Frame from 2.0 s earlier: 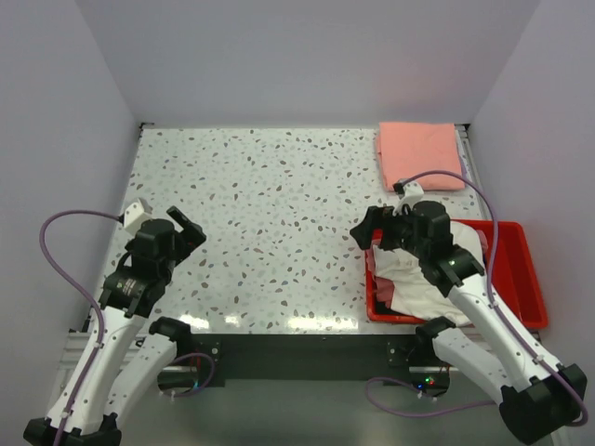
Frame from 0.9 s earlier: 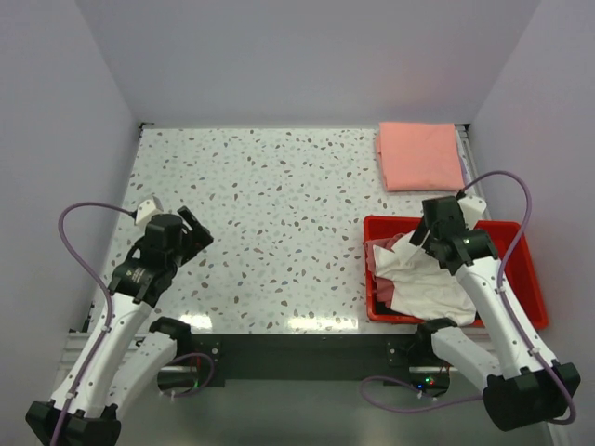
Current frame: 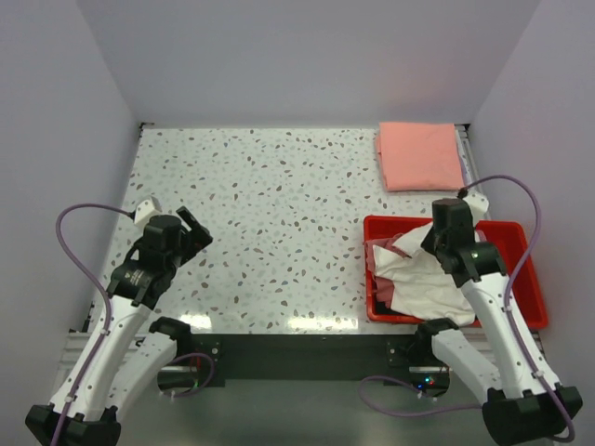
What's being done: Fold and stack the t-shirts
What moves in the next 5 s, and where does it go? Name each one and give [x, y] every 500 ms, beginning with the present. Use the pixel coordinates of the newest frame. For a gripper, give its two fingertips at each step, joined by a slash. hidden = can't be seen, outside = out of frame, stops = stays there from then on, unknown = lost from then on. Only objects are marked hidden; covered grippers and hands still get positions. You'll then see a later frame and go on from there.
white t-shirt with red Coca-Cola print: [430, 273] [423, 251] [391, 186] [325, 199] [300, 220] [303, 239] [303, 241] [303, 241] [303, 241] [296, 234] [253, 204]
robot's left gripper: [179, 250]/[206, 231] [179, 251]/[207, 231] [179, 251]/[207, 231] [181, 251]/[209, 232] [183, 252]/[211, 234] [186, 256]/[214, 238] [196, 256]/[224, 238] [202, 239]/[225, 222] [208, 231]/[210, 229] [199, 212]/[199, 212] [144, 174]/[144, 174]
robot's right gripper: [434, 239]/[434, 239] [455, 179]/[455, 179] [377, 50]/[378, 50] [242, 78]/[243, 78] [194, 153]/[194, 153] [191, 199]/[212, 194] [262, 180]/[295, 171] [316, 224]/[347, 218] [322, 232]/[335, 229] [332, 218]/[333, 218] [362, 169]/[363, 169]

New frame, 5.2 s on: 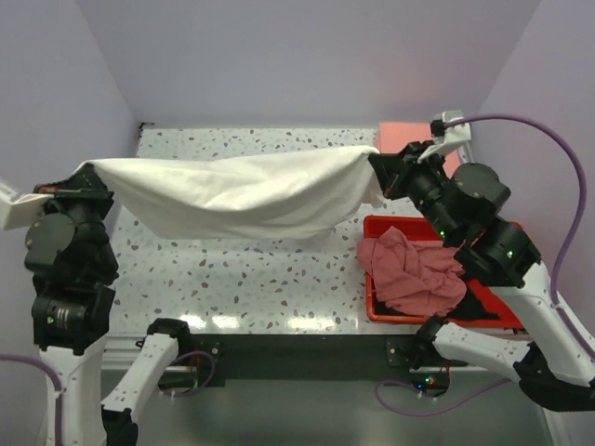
white t-shirt with red Coca-Cola print: [239, 193] [232, 212] [255, 215] [259, 214] [259, 214] [259, 214] [259, 214] [259, 214] [259, 214] [255, 215] [243, 223]
robot's left gripper: [88, 163]/[88, 163] [55, 158]/[55, 158] [135, 189]/[156, 168] [144, 212]/[165, 188] [170, 273]/[191, 248] [183, 272]/[194, 260] [183, 267]/[193, 257] [189, 260]/[197, 253] [194, 258]/[194, 258] [161, 260]/[161, 260] [143, 261]/[143, 261]
robot's right gripper: [372, 153]/[373, 153] [370, 146]/[371, 146] [313, 168]/[339, 168] [316, 169]/[345, 170] [334, 193]/[363, 195] [337, 203]/[366, 205] [337, 204]/[366, 206] [337, 204]/[366, 206] [336, 207]/[365, 209] [308, 229]/[337, 220] [318, 244]/[343, 236]

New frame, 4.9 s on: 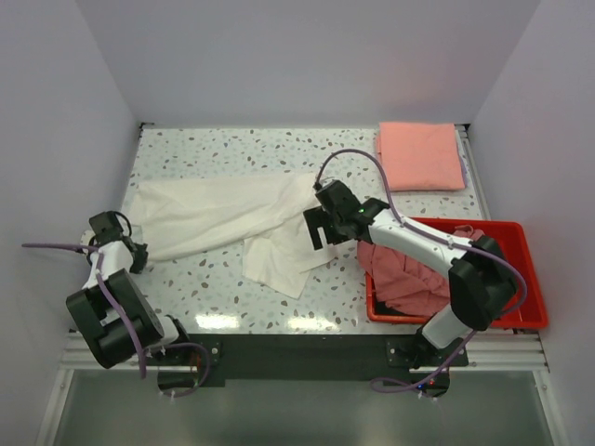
white t-shirt with red Coca-Cola print: [243, 223] [243, 223] [243, 223] [244, 223] [239, 209] [232, 192] [250, 207] [259, 227] [257, 241] [256, 235] [255, 230]
robot's left gripper: [143, 263]/[143, 263] [143, 258]/[143, 258] [143, 256]/[143, 256] [146, 240]/[146, 240] [104, 158]/[104, 158] [21, 104]/[21, 104] [12, 117]/[12, 117] [134, 162]/[134, 162] [163, 188]/[163, 188] [157, 167]/[157, 167] [158, 162]/[158, 162]
robot's right gripper: [316, 243]/[344, 233] [326, 250]/[339, 245] [328, 257]/[336, 254] [332, 244]/[333, 243] [345, 157]/[346, 157] [404, 107]/[405, 106] [472, 71]/[474, 70] [359, 99]/[361, 99] [331, 148]/[332, 148] [326, 123]/[328, 122] [325, 135]/[326, 134]

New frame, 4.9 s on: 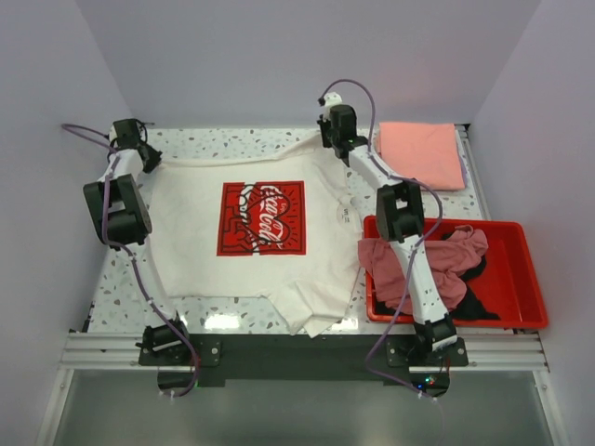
white t-shirt with red Coca-Cola print: [255, 230] [255, 230] [255, 242] stops
robot's left gripper: [158, 162]/[158, 162] [153, 168]/[153, 168] [150, 188]/[150, 188] [150, 200]/[150, 200] [144, 207]/[145, 204] [128, 216]/[148, 192] [149, 202]/[170, 180] [154, 212]/[175, 193] [151, 212]/[173, 192] [150, 201]/[171, 181] [177, 235]/[201, 214]
robot's right gripper: [325, 135]/[326, 134] [333, 140]/[335, 140] [342, 188]/[344, 188] [334, 226]/[337, 226] [329, 228]/[344, 227] [314, 212]/[344, 208] [323, 189]/[348, 188] [332, 186]/[335, 186] [344, 178]/[349, 178] [333, 174]/[359, 170] [278, 246]/[290, 233]

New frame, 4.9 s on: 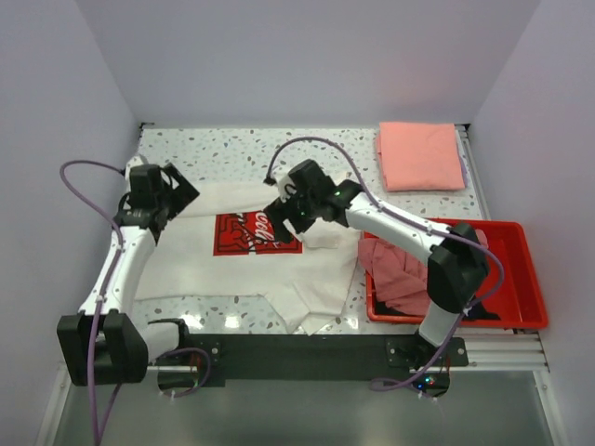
robot's left gripper: [170, 212]/[194, 190] [179, 260]/[203, 238] [177, 261]/[200, 239] [176, 262]/[199, 241] [176, 263]/[199, 241] [176, 263]/[199, 241] [176, 263]/[199, 241] [176, 263]/[199, 241] [173, 243]/[196, 220] [173, 222]/[197, 203] [178, 221]/[202, 203]
robot's right gripper: [277, 237]/[295, 220] [291, 244]/[298, 237] [295, 241]/[299, 236] [301, 236]/[303, 234] [299, 239]/[302, 237] [300, 239]/[300, 238] [290, 245]/[291, 244] [274, 253]/[292, 240] [279, 226]/[305, 213] [301, 201]/[326, 195] [310, 192]/[335, 187]

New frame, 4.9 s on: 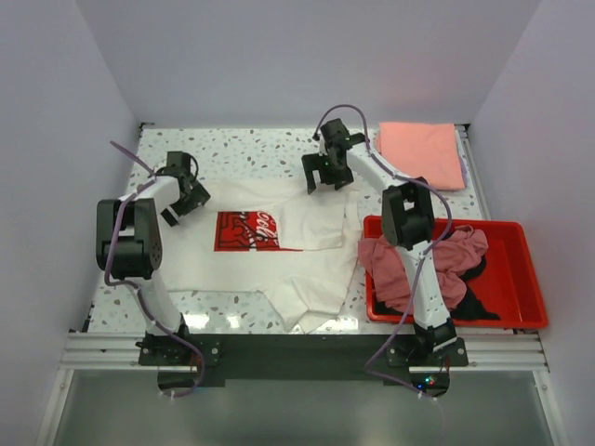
white t-shirt with red Coca-Cola print: [256, 240] [259, 216] stops
robot's left gripper: [178, 222]/[201, 204] [182, 198]/[205, 182] [176, 194]/[200, 175] [176, 249]/[200, 229] [177, 241]/[201, 222] [178, 246]/[202, 227] [175, 250]/[199, 230] [167, 254]/[189, 231] [148, 268]/[164, 244] [142, 263]/[155, 244] [146, 248]/[148, 246]
robot's right gripper: [310, 193]/[336, 189] [311, 170]/[336, 168] [308, 172]/[334, 165] [288, 277]/[311, 258] [281, 299]/[303, 282] [288, 306]/[310, 290] [303, 316]/[325, 301] [306, 318]/[327, 300] [296, 297]/[317, 276] [301, 287]/[322, 269] [301, 288]/[321, 270]

